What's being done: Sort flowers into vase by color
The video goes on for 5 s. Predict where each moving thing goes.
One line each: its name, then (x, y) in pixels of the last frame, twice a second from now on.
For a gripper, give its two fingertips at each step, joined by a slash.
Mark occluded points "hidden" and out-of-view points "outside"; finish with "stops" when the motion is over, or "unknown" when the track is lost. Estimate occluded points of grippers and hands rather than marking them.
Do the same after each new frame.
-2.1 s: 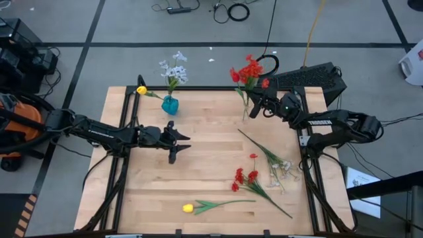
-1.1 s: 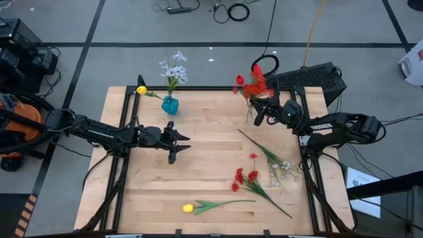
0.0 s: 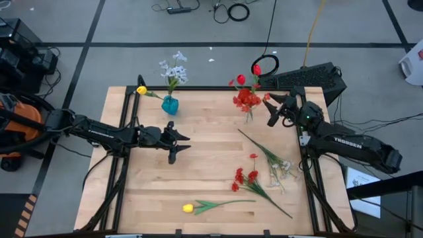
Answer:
robot's left gripper: (190, 139)/(191, 146) (190, 139)/(191, 146) (192, 141)/(193, 148) (212, 159)/(213, 166) (217, 183)/(217, 190) (210, 199)/(211, 206) (212, 204)/(212, 211) (210, 198)/(210, 198) (194, 173)/(194, 173) (187, 137)/(187, 137) (189, 130)/(189, 130)
robot's right gripper: (263, 100)/(268, 94) (277, 106)/(277, 106) (283, 124)/(283, 124) stops

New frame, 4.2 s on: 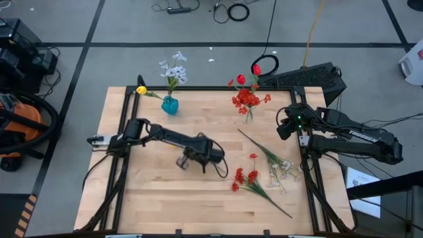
yellow tulip: hidden hidden hidden (194, 135) (194, 140) (197, 140) (200, 137) (204, 140) (207, 146) (209, 148) (210, 149)
robot's left gripper: (189, 151)/(189, 152) (187, 134)/(187, 135) (199, 139)/(199, 139) (192, 133)/(191, 135) (191, 138)/(191, 138) (194, 138)/(193, 139) (199, 134)/(198, 136) (207, 135)/(206, 136) (209, 139)/(207, 141) (209, 144)/(208, 145) (210, 142)/(207, 145)

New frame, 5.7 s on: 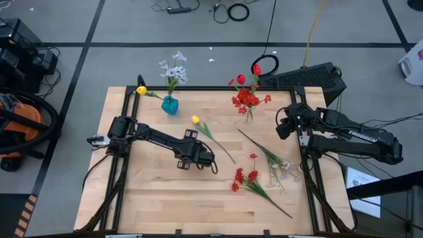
yellow tulip: (209, 135) (209, 135) (209, 135) (209, 135) (209, 135) (207, 136) (202, 140) (200, 141) (198, 142) (198, 134) (198, 125)
robot's left gripper: (190, 141)/(187, 150) (184, 132)/(190, 138) (196, 135)/(204, 138) (212, 137)/(220, 136) (211, 139)/(218, 135) (206, 138)/(214, 135) (193, 144)/(202, 143) (190, 144)/(198, 147) (194, 147)/(195, 148) (203, 143)/(203, 143) (226, 136)/(226, 136)

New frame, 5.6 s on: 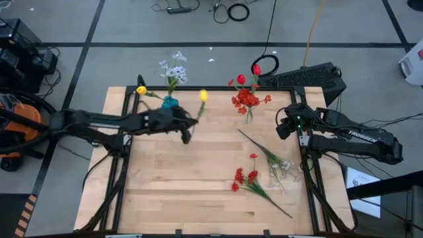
yellow tulip: (199, 114) (165, 90) (158, 80) (160, 78) (158, 83) (161, 90) (166, 96) (167, 101) stops
robot's left gripper: (199, 122)/(199, 122) (170, 97)/(170, 97) (160, 81)/(161, 81) (165, 81)/(165, 81) (161, 89)/(161, 90) (163, 93)/(165, 94) (167, 95)/(172, 98) (162, 96)/(168, 99) (159, 104)/(165, 107) (166, 117)/(171, 121) (180, 138)/(183, 143)
robot's right gripper: (281, 121)/(281, 121) (278, 118)/(278, 118) (272, 111)/(272, 111) (270, 112)/(270, 112) (269, 114)/(269, 114) (267, 113)/(267, 113) (267, 113)/(267, 113) (268, 113)/(268, 113) (268, 113)/(268, 113) (268, 113)/(268, 113) (273, 122)/(273, 122)

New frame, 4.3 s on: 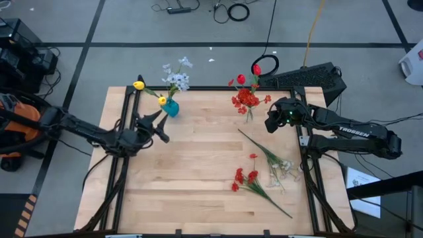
red flower bunch: (254, 186) (254, 186) (254, 186) (254, 186) (254, 186) (254, 186) (254, 186) (251, 184) (244, 162) (254, 133) (277, 106)
robot's left gripper: (162, 110)/(167, 114) (177, 132)/(180, 137) (182, 141)/(185, 146) (183, 144)/(186, 149) stops
robot's right gripper: (268, 113)/(268, 113) (268, 114)/(268, 114) (277, 133)/(277, 133) (271, 147)/(271, 147) (266, 171)/(266, 171) (267, 194)/(268, 194) (266, 201)/(269, 197) (264, 196)/(265, 195) (249, 169)/(249, 169) (257, 134)/(257, 134) (276, 117)/(276, 117)

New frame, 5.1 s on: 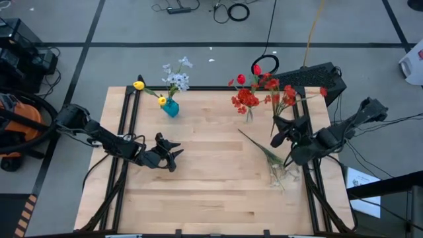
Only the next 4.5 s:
red flower bunch: (282, 100) (270, 99) (290, 94) (289, 83) (281, 80) (271, 82) (261, 87) (257, 89) stops
robot's right gripper: (276, 116)/(276, 116) (266, 116)/(266, 116) (273, 108)/(273, 108) (276, 94)/(276, 94) (266, 93)/(266, 93) (261, 94)/(261, 94) (254, 100)/(254, 100) (252, 104)/(254, 102) (252, 105)/(257, 101) (257, 106)/(261, 103)

